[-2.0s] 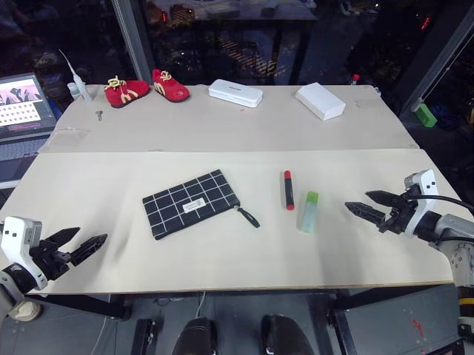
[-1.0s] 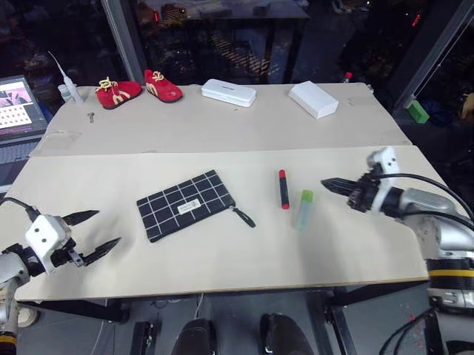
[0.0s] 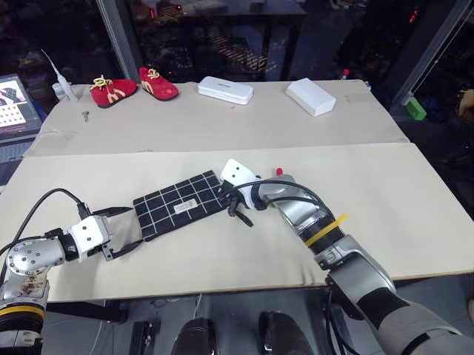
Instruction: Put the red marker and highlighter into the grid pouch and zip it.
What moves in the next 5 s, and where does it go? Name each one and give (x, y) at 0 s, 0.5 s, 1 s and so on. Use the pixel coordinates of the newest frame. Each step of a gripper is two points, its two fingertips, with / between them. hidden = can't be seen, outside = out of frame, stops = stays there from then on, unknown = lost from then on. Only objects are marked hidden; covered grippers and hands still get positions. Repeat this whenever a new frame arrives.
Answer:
black grid pouch: (186, 205) (186, 205) (186, 205) (186, 203) (189, 194) (192, 186) (193, 184) (194, 186) (197, 187) (198, 186) (201, 186)
left gripper: (133, 208)/(144, 240) (144, 207)/(153, 239) (150, 204)/(160, 234) (156, 208)/(164, 232) (163, 207)/(168, 221) (170, 206)/(172, 209) (174, 206)/(176, 209) (179, 209)/(180, 212) (182, 210)/(184, 213) (184, 208)/(186, 211) (187, 209)/(189, 212)
right gripper: (220, 191)/(218, 195) (217, 197)/(216, 202) (218, 196)/(217, 201) (223, 191)/(220, 197) (238, 174)/(231, 185) (253, 157)/(241, 172) (254, 165)/(242, 183) (247, 175)/(236, 195) (241, 184)/(238, 195) (223, 194)/(222, 199) (237, 195)/(232, 203)

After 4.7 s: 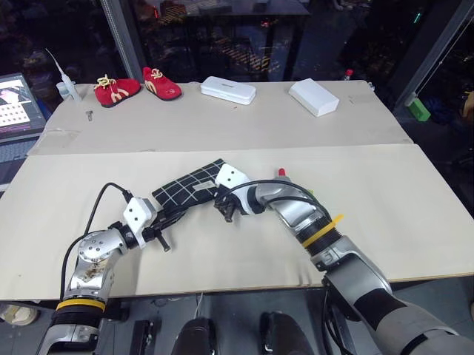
black grid pouch: (199, 186) (203, 187) (208, 188) (212, 189) (213, 190) (214, 192) (213, 192) (213, 191) (219, 192) (226, 193) (225, 193)
green-capped highlighter: (307, 211) (307, 211) (307, 211) (307, 211) (307, 211) (307, 211) (313, 195) (311, 163) (300, 180) (288, 196) (276, 201)
left gripper: (184, 209)/(186, 212) (189, 209)/(191, 212) (194, 210)/(195, 213) (198, 211)/(199, 214) (197, 211)/(199, 214) (197, 211)/(199, 214) (198, 213)/(199, 216) (199, 213)/(200, 216) (201, 211)/(203, 215) (204, 210)/(206, 213) (205, 209)/(207, 212)
right gripper: (215, 200)/(214, 205) (252, 192)/(244, 202) (290, 185)/(274, 199) (315, 186)/(297, 203) (309, 191)/(297, 208) (303, 196)/(298, 213) (310, 190)/(308, 201) (311, 169)/(307, 174) (301, 181)/(297, 189) (290, 193)/(287, 203) (278, 196)/(276, 208)

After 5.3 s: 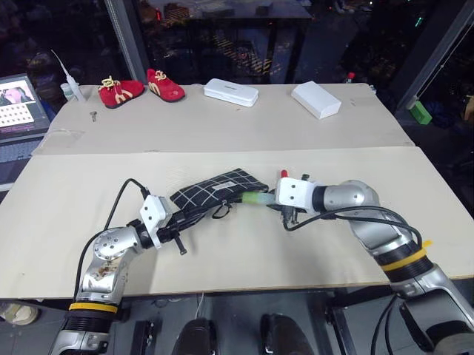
black grid pouch: (218, 191) (224, 191) (219, 195) (226, 200) (227, 196) (228, 197) (224, 195) (220, 193) (216, 191) (223, 192) (226, 195)
red and black marker: (285, 189) (285, 189) (285, 189) (285, 189) (285, 189) (285, 189) (286, 176) (287, 162) (279, 180) (270, 192) (253, 195)
green-capped highlighter: (264, 198) (256, 192) (236, 201) hidden hidden hidden hidden hidden hidden hidden hidden
left gripper: (206, 209)/(207, 212) (207, 209)/(208, 212) (206, 211)/(207, 214) (207, 212)/(208, 215) (207, 213)/(208, 216) (205, 215)/(207, 218) (201, 214)/(203, 217) (198, 212)/(199, 215) (195, 210)/(196, 213) (203, 211)/(204, 214) (207, 214)/(209, 217)
right gripper: (268, 192)/(266, 205) (256, 186)/(255, 197) (236, 196)/(234, 208) (219, 198)/(218, 209) (273, 196)/(273, 220) (295, 180)/(282, 193) (294, 169)/(284, 180) (292, 159)/(286, 168) (282, 178)/(280, 185) (273, 189)/(272, 196) (252, 188)/(251, 195)

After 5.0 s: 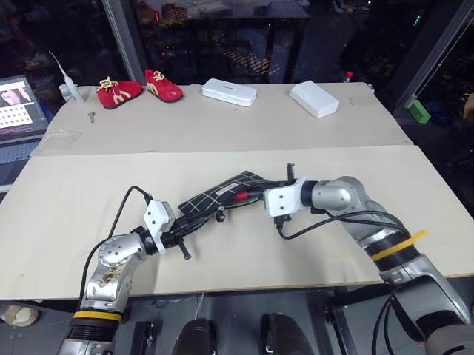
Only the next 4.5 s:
black grid pouch: (226, 195) (225, 199) (225, 195) (229, 197) (234, 196) (238, 195) (241, 197) (240, 198) (238, 197) (253, 203)
left gripper: (207, 214)/(209, 217) (211, 217)/(213, 220) (210, 217)/(212, 220) (211, 215)/(212, 218) (214, 213)/(215, 215) (217, 210)/(218, 213) (218, 212)/(220, 215) (218, 214)/(220, 217) (217, 213)/(218, 216) (227, 217)/(228, 220)
right gripper: (252, 188)/(251, 195) (228, 196)/(227, 204) (254, 184)/(253, 210) (259, 204)/(251, 225) (225, 203)/(214, 223) (229, 206)/(226, 215) (273, 209)/(270, 214) (307, 192)/(304, 195) (304, 203)/(291, 214) (342, 206)/(332, 223)

